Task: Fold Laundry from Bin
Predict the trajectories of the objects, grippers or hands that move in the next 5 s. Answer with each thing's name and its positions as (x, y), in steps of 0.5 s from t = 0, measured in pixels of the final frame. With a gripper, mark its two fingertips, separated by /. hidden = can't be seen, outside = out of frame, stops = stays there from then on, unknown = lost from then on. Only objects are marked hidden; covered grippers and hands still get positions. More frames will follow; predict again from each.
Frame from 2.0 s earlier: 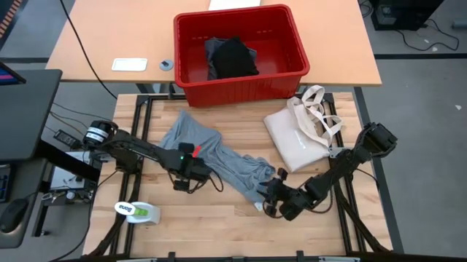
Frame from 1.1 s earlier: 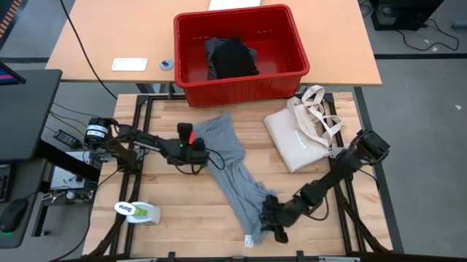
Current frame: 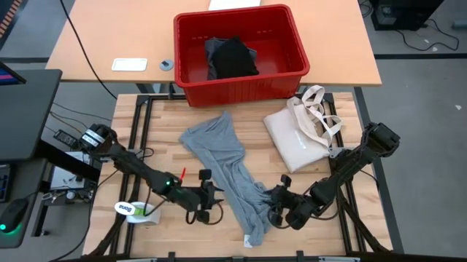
grey-blue garment: (231, 175) (231, 175) (227, 168) (226, 165) (226, 165) (226, 165) (226, 165) (226, 166) (224, 173) (221, 178) (220, 180)
robot's left gripper: (224, 190)/(224, 199) (208, 157)/(210, 164) (194, 134)/(196, 140) (204, 135)/(206, 141) (221, 185)/(220, 193) (230, 195)/(228, 203) (240, 200)/(235, 205) (239, 205)/(236, 207) (222, 222)/(222, 222) (201, 223)/(201, 223) (196, 247)/(190, 256)
robot's right gripper: (262, 201)/(264, 194) (268, 206)/(270, 199) (266, 201)/(267, 194) (264, 202)/(266, 195) (258, 210)/(258, 202) (257, 207)/(258, 199) (265, 209)/(266, 201) (265, 207)/(266, 199) (265, 211)/(266, 203) (259, 210)/(260, 203) (260, 215)/(260, 207)

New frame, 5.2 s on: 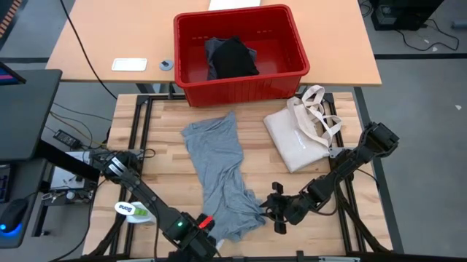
grey-blue garment: (220, 181) (220, 181) (220, 181) (220, 183) (219, 185) (220, 186) (223, 187) (225, 187) (234, 188) (239, 189) (239, 189)
robot's left gripper: (201, 240)/(194, 250) (227, 196)/(221, 203) (228, 200)/(223, 204) (229, 201)/(229, 201) (210, 187)/(209, 187) (198, 172)/(198, 173) stops
robot's right gripper: (260, 215)/(260, 207) (259, 212)/(260, 204) (259, 211)/(259, 203) (260, 211)/(260, 204) (259, 215)/(259, 207) (255, 212)/(254, 204) (262, 209)/(262, 209) (289, 201)/(289, 201) (303, 216)/(304, 215) (307, 225)/(309, 223) (315, 236)/(319, 230)

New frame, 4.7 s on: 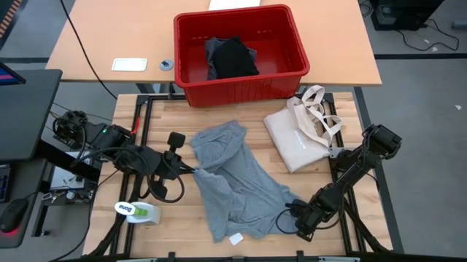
grey-blue garment: (239, 189) (239, 189) (242, 188) (246, 186) (250, 185) (250, 185) (249, 191) (251, 197) stops
robot's left gripper: (195, 171)/(194, 171) (195, 171)/(194, 171) (194, 170)/(194, 171) (194, 170)/(194, 171) (194, 170)/(194, 171) (194, 170)/(194, 171) (194, 170)/(194, 171) (199, 184)/(199, 185) (247, 200)/(247, 200) (263, 201)/(263, 202) (257, 202)/(256, 203)
robot's right gripper: (307, 229)/(309, 224) (313, 229)/(317, 224) (303, 209)/(308, 204) (323, 196)/(324, 196) (332, 199)/(337, 194) (280, 213)/(285, 204) (267, 236)/(269, 226) (264, 218)/(267, 207) (270, 220)/(273, 210) (270, 214)/(273, 203) (255, 191)/(258, 182)

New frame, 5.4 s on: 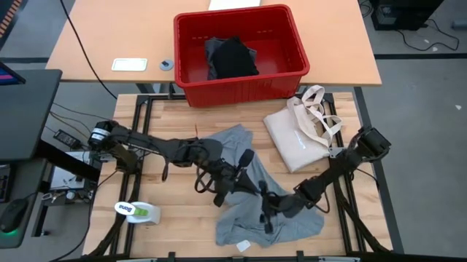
robot's left gripper: (258, 193)/(258, 194) (256, 187)/(256, 187) (253, 190)/(252, 191) (251, 190)/(250, 191) (250, 192)/(250, 192) (245, 194)/(245, 194) (230, 200)/(230, 200) (230, 199)/(230, 200) (232, 199)/(232, 199) (234, 199)/(234, 199) (259, 192)/(259, 192)
robot's right gripper: (243, 215)/(242, 205) (253, 229)/(252, 219) (266, 220)/(267, 211) (254, 227)/(254, 217) (253, 220)/(254, 210) (260, 223)/(261, 213) (262, 208)/(264, 199) (255, 209)/(256, 200) (253, 207)/(254, 198) (257, 211)/(257, 210) (294, 244)/(294, 243)

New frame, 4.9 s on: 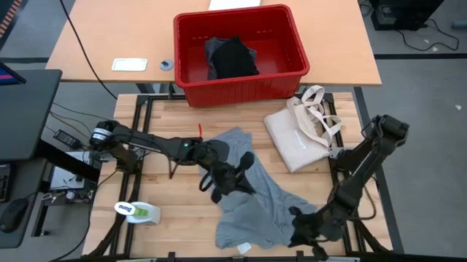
robot's left gripper: (255, 192)/(254, 193) (276, 187)/(275, 187) (288, 189)/(287, 190) (291, 194)/(290, 194) (293, 195)/(288, 200) (293, 169)/(287, 179) (281, 157)/(278, 164) (272, 148)/(270, 154) (242, 139)/(241, 144) (209, 153)/(208, 157) (195, 137)/(194, 141)
robot's right gripper: (289, 247)/(288, 246) (313, 248)/(313, 248) (324, 250)/(324, 250) (333, 245)/(333, 245) (327, 246)/(333, 242) (308, 233)/(315, 229) (298, 213)/(303, 208) (301, 196)/(305, 189) (290, 191)/(293, 184) (286, 189)/(289, 182) (287, 194)/(289, 187)

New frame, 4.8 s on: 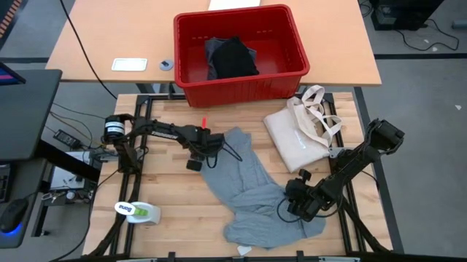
grey-blue garment: (255, 196) (254, 193) (253, 192) (252, 189) (251, 185) (251, 187) (251, 188) (253, 189) (256, 190) stops
robot's left gripper: (201, 148)/(200, 153) (193, 130)/(192, 134) (207, 139)/(205, 144) (208, 137)/(207, 141) (212, 128)/(211, 132) (213, 127)/(211, 131) (214, 126)/(212, 131) (211, 122)/(210, 127) (213, 114)/(212, 119) (214, 114)/(213, 118) (224, 129)/(224, 134)
robot's right gripper: (285, 194)/(288, 187) (287, 194)/(289, 187) (285, 190)/(287, 182) (256, 215)/(255, 207) (238, 220)/(237, 212) (252, 253)/(250, 245) (260, 257)/(258, 250) (249, 252)/(248, 247) outside (260, 256)/(259, 252) (276, 212)/(277, 208)

